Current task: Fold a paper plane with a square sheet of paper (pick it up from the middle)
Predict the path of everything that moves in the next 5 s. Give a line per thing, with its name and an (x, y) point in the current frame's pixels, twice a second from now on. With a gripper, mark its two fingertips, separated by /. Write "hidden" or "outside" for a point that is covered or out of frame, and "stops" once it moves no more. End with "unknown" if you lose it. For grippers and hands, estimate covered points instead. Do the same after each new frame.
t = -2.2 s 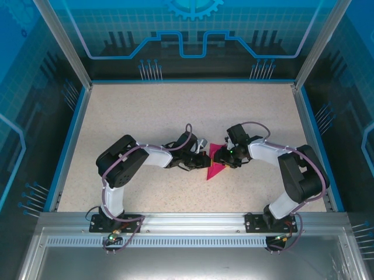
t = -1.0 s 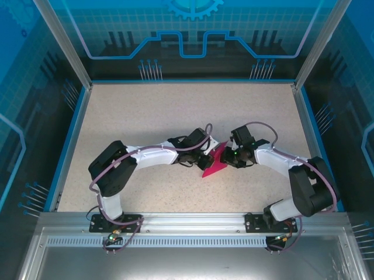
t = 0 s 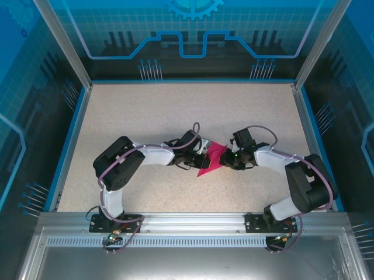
robot's left gripper: (209, 165)/(209, 165) (210, 161)/(210, 161) (209, 163)/(209, 163) (208, 164)/(209, 164) (203, 157)/(206, 157) (207, 158)/(208, 158) (208, 159)/(209, 159) (208, 160)/(208, 160) (208, 157)/(209, 157) stops
robot's right gripper: (221, 163)/(225, 164) (215, 157)/(220, 159) (213, 153)/(219, 156) (214, 155)/(220, 158) stops

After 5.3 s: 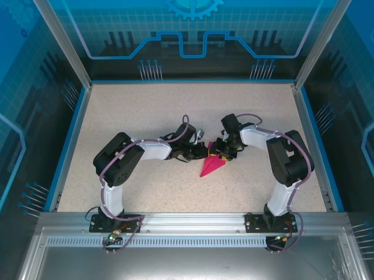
robot's left gripper: (208, 156)/(208, 156) (207, 159)/(207, 159) (207, 159)/(207, 159) (206, 157)/(206, 157) (209, 158)/(209, 158) (208, 160)/(209, 160) (207, 162)/(208, 162) stops
robot's right gripper: (213, 156)/(221, 160) (213, 157)/(221, 160) (213, 157)/(221, 160) (213, 157)/(221, 160) (213, 157)/(221, 160) (213, 157)/(221, 160) (213, 157)/(221, 160) (212, 157)/(221, 160) (213, 155)/(222, 158) (212, 156)/(213, 157) (211, 158)/(211, 158)

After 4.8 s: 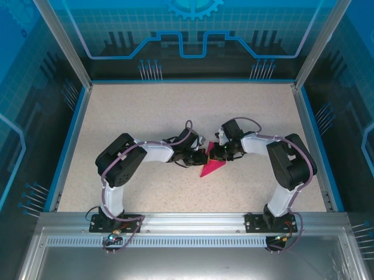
robot's left gripper: (206, 163)/(207, 163) (206, 163)/(206, 163) (206, 163)/(206, 163) (206, 164)/(206, 164) (206, 164)/(206, 164) (206, 163)/(206, 163) (199, 158)/(200, 158) (207, 163)/(208, 163) (208, 170)/(209, 170) (206, 172)/(207, 172) (203, 178)/(203, 178)
robot's right gripper: (210, 158)/(210, 158) (217, 157)/(217, 157) (212, 155)/(212, 155) (222, 147)/(222, 147) (231, 134)/(231, 134) (210, 157)/(210, 157) stops

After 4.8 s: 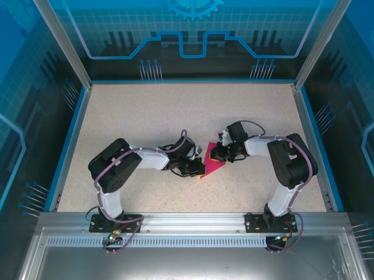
robot's left gripper: (204, 175)/(205, 175) (199, 180)/(199, 180) (209, 165)/(209, 165) (203, 173)/(204, 173) (203, 173)/(203, 173) (203, 173)/(203, 173) (202, 173)/(202, 173) (202, 173)/(202, 173) (195, 175)/(195, 174) stops
robot's right gripper: (211, 158)/(211, 158) (211, 158)/(211, 158) (211, 158)/(211, 158) (211, 158)/(211, 158) (208, 158)/(208, 158) (206, 164)/(206, 164) (206, 165)/(206, 165) (217, 155)/(217, 155) (202, 161)/(202, 161) (209, 158)/(209, 158) (222, 146)/(222, 146)

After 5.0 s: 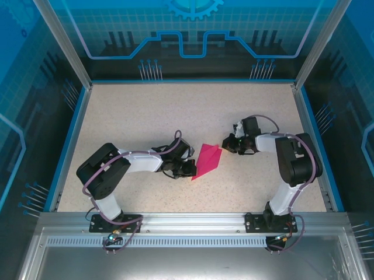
pink folded paper: (207, 160) (207, 160) (207, 160) (206, 160) (206, 160) (205, 155) (203, 141) (200, 131) (199, 132) (194, 132) (175, 130)
robot's left gripper: (194, 175)/(194, 175) (194, 175)/(194, 175) (194, 175)/(194, 175) (193, 175)/(194, 175) (179, 149)/(194, 146) (170, 148)/(188, 143) (168, 156)/(184, 148) (189, 149)/(196, 139) (196, 140)/(197, 135) (192, 143)/(192, 142) (167, 136)/(169, 136)
robot's right gripper: (222, 147)/(222, 147) (207, 151)/(208, 151) (213, 150)/(214, 150) (223, 137)/(224, 138) (212, 152)/(219, 157) (203, 155)/(208, 158) (200, 149)/(201, 149) (198, 125)/(199, 126) (196, 126)/(197, 127) (200, 127)/(203, 132) (214, 134)/(224, 140)

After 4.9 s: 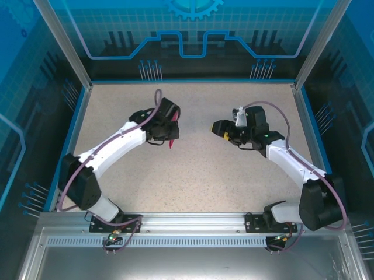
pink folded paper: (174, 127) (181, 142) (185, 144) (190, 147) (195, 150) (199, 152) (200, 153) (199, 150) stops
robot's left gripper: (172, 134)/(173, 134) (176, 148)/(181, 149) (178, 137)/(195, 133) (154, 144)/(171, 135) (150, 144)/(167, 135) (151, 148)/(167, 138) (156, 149)/(171, 139) (164, 152)/(178, 141) (180, 157)/(188, 150) (187, 158)/(191, 154) (189, 156)/(193, 152)
robot's right gripper: (212, 129)/(221, 135) (220, 138)/(232, 145) (206, 151)/(218, 154) (177, 150)/(187, 150) (180, 155)/(189, 154) (191, 157)/(200, 153) (198, 158)/(205, 159) (200, 157)/(207, 158) (200, 153)/(206, 154) stops

